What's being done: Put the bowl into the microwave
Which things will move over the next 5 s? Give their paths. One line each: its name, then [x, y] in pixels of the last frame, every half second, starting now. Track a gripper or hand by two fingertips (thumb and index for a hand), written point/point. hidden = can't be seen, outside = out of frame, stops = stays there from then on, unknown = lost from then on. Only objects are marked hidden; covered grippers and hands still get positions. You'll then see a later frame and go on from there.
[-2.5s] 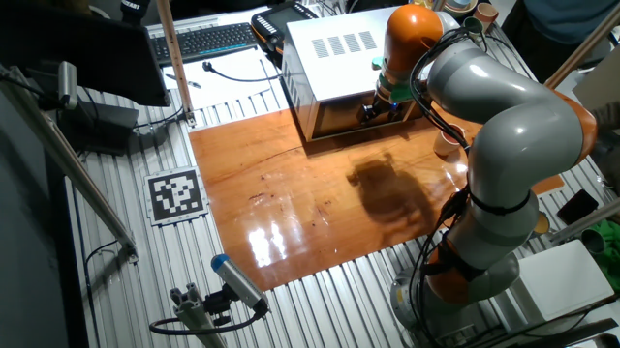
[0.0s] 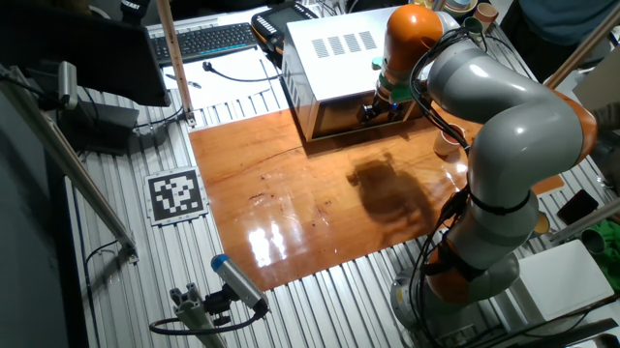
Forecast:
gripper: [363, 125]/[388, 119] [366, 125]/[386, 119] [374, 123]/[382, 118] [389, 111]/[390, 110] [404, 102]/[404, 102] [412, 95]/[412, 95] [410, 90]/[410, 90] stops

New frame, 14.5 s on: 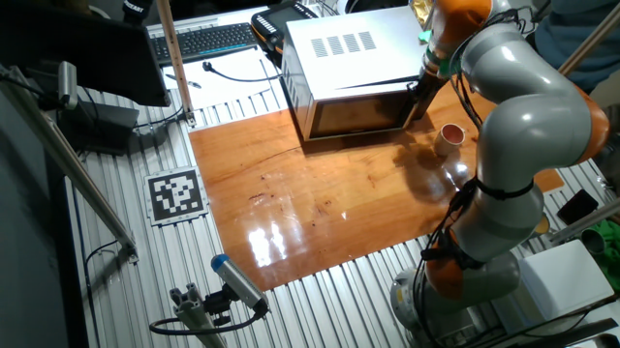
gripper: [413, 102]/[421, 99] [415, 95]/[423, 93] [411, 88]/[419, 86] [404, 84]/[412, 82] stops

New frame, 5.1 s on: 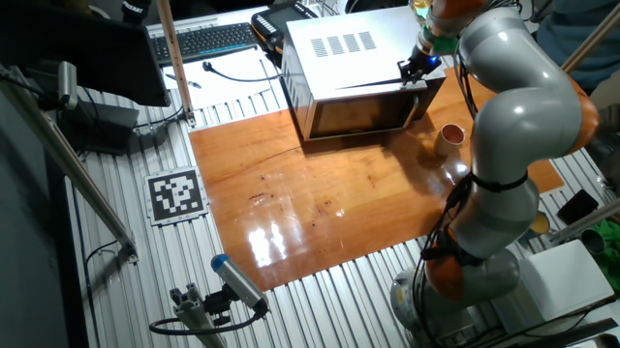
gripper: [403, 83]/[411, 82] [402, 81]/[410, 79] [400, 79]/[407, 78] [401, 79]/[409, 78] [403, 82]/[411, 81] [405, 85]/[413, 84] [404, 83]/[412, 82] [404, 82]/[412, 81] [397, 80]/[406, 79] [384, 78]/[393, 77] [384, 79]/[393, 78]

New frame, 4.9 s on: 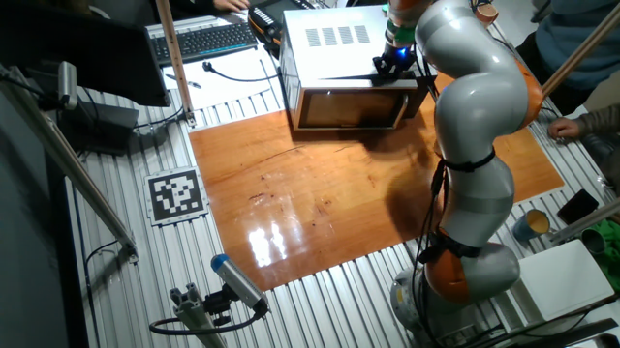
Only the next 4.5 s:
hand on the right: [551, 126]/[551, 135] [551, 126]/[551, 135] [549, 121]/[548, 131] [536, 99]/[531, 108] [523, 83]/[515, 92] [524, 103]/[519, 112] [525, 123]/[524, 132] [526, 135]/[526, 144] stops

